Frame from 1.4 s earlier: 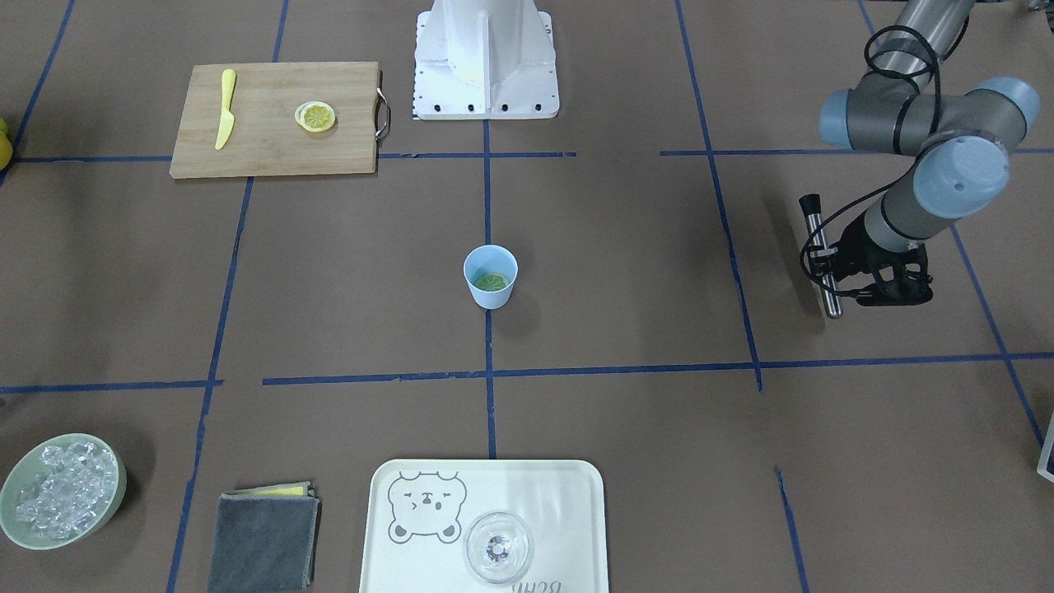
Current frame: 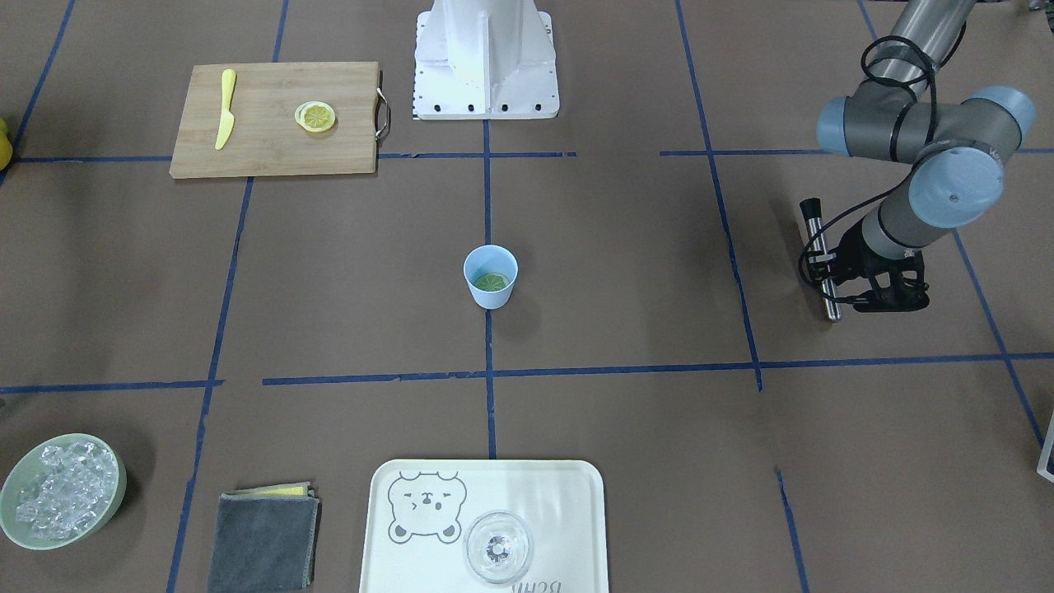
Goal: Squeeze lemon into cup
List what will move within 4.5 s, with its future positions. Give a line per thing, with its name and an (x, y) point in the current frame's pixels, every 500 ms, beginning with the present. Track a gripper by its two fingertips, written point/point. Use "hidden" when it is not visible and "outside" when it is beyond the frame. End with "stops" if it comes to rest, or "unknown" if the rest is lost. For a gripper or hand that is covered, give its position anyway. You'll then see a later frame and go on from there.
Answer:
robot's left gripper: (831, 283)/(814, 283) (829, 285)/(812, 285) (835, 285)/(808, 285) (849, 280)/(794, 278) (950, 280)/(884, 270) outside/(1024, 241) outside outside outside/(1052, 190) outside/(1052, 188)

